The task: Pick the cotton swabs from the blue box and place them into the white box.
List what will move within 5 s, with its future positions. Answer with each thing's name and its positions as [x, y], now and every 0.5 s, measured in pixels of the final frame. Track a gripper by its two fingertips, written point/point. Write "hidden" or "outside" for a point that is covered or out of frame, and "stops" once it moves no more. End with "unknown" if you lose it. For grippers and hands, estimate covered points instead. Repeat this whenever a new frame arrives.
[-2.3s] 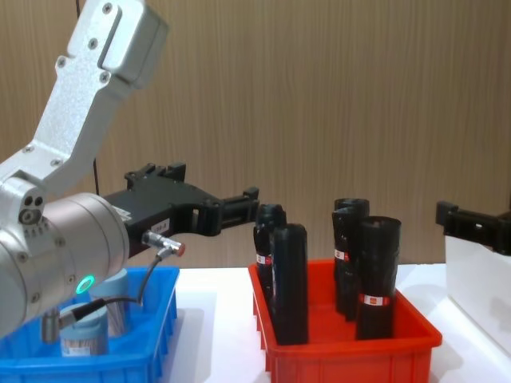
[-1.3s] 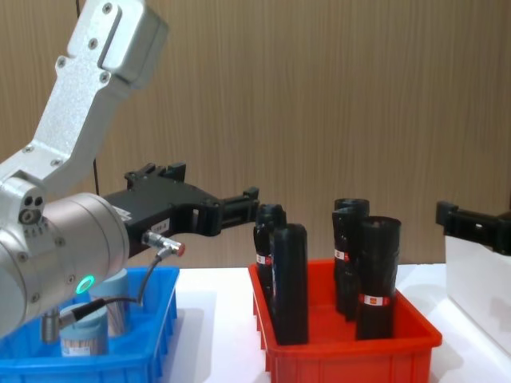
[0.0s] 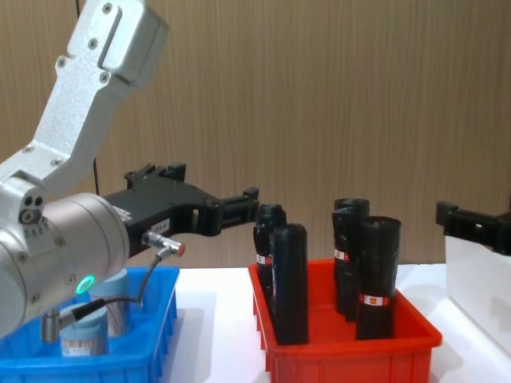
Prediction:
clear swab jar with blue lid: [84, 340] [84, 340] [84, 340] [84, 340] [84, 340] [84, 340] [84, 340] [84, 340] [84, 340] [86, 339] [92, 309]
left gripper: [254, 205]/[180, 177] [249, 208]/[176, 181] [229, 218]/[156, 194] [191, 236]/[120, 219] [152, 258]/[81, 245] [123, 276]/[53, 265] [113, 294]/[44, 284] [106, 311]/[38, 302] [116, 317]/[51, 307] [112, 316]/[65, 311] [117, 285]/[72, 277]

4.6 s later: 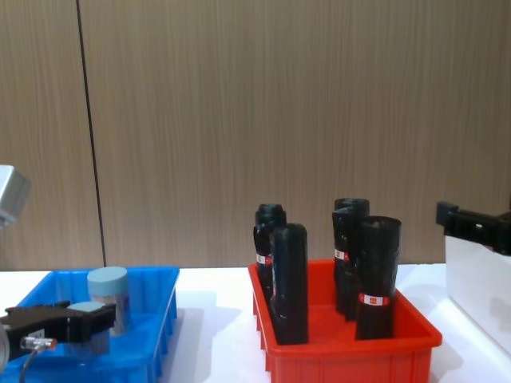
clear swab jar with blue lid: [86, 339] [93, 302] [147, 251] [201, 201] [246, 181] [290, 169] [309, 164] [312, 162] [316, 161] stops
left gripper: [111, 316]/[67, 311] [118, 277]/[73, 269] [171, 222]/[128, 215] [223, 168]/[183, 162] [269, 143]/[233, 138] [312, 126]/[282, 123] [332, 118]/[304, 116] [336, 116]/[307, 114] [339, 114]/[311, 113] stops
right gripper: [441, 215]/[509, 203] [441, 215]/[509, 203] [441, 215]/[509, 203] [441, 215]/[509, 203] [441, 215]/[509, 203] [441, 215]/[509, 203] [428, 216]/[496, 202] [408, 219]/[473, 199] [387, 222]/[450, 196] [358, 215]/[419, 190] [330, 198]/[388, 180]

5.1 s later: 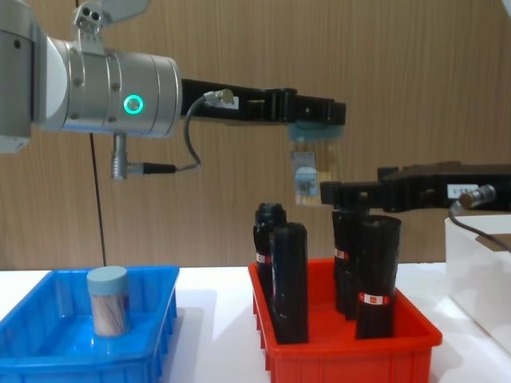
clear swab jar with blue lid: [316, 160] [316, 160] [316, 160] [316, 158] [315, 153] [318, 150] [340, 157] [392, 163] hidden hidden hidden
left gripper: [340, 114]/[311, 113] [340, 114]/[311, 113] [340, 114]/[311, 113] [342, 114]/[309, 112] [345, 114]/[304, 112] [348, 113]/[300, 111] stops
right gripper: [325, 194]/[382, 177] [304, 186]/[356, 174] [291, 183]/[334, 174] [287, 179]/[321, 172] [287, 171]/[320, 165] [291, 165]/[323, 161] [314, 174]/[347, 169] [366, 180]/[401, 175] outside outside outside

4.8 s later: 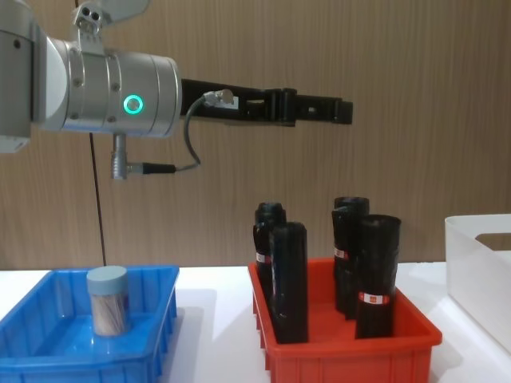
left gripper: [348, 113]/[300, 111] [348, 113]/[300, 111] [348, 113]/[300, 111] [348, 113]/[300, 111] [348, 113]/[300, 111] [348, 113]/[300, 111] [348, 113]/[300, 111] [335, 131]/[284, 127] [322, 150]/[268, 144] [299, 176]/[239, 160] [272, 197]/[204, 172]
right gripper: outside outside outside outside outside outside outside outside outside [472, 206]/[509, 197] [453, 211]/[509, 201]

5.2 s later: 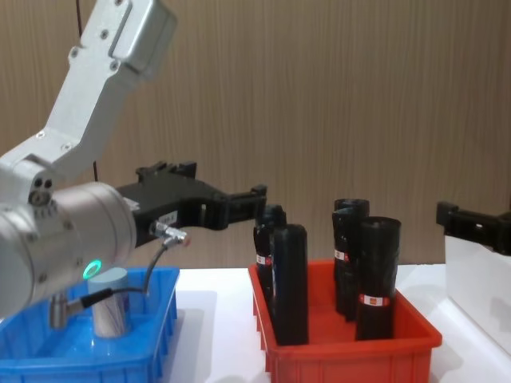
left gripper: [262, 203]/[192, 175] [254, 205]/[180, 177] stops
right gripper: [441, 215]/[509, 203] [441, 215]/[509, 203] [440, 215]/[509, 204] [432, 230]/[501, 217] [413, 243]/[477, 232] [390, 243]/[454, 234] [378, 242]/[434, 233] [366, 241]/[415, 233] [358, 241]/[400, 232] [356, 241]/[396, 232] [355, 243]/[395, 233]

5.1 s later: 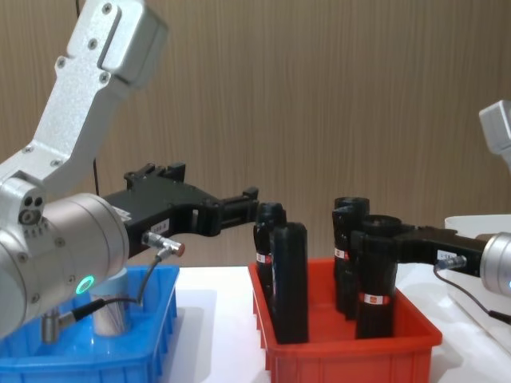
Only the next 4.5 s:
black garbage bag roll with red label: [377, 279] [377, 261] [378, 243] [378, 225] [415, 152] [485, 124] [509, 134] hidden hidden [506, 239]
right gripper: [355, 243]/[395, 234] [358, 223]/[397, 215] [361, 203]/[399, 195] [364, 183]/[401, 176] [401, 107]/[441, 101] [469, 77]/[509, 73] [509, 91]/[509, 88] outside outside outside

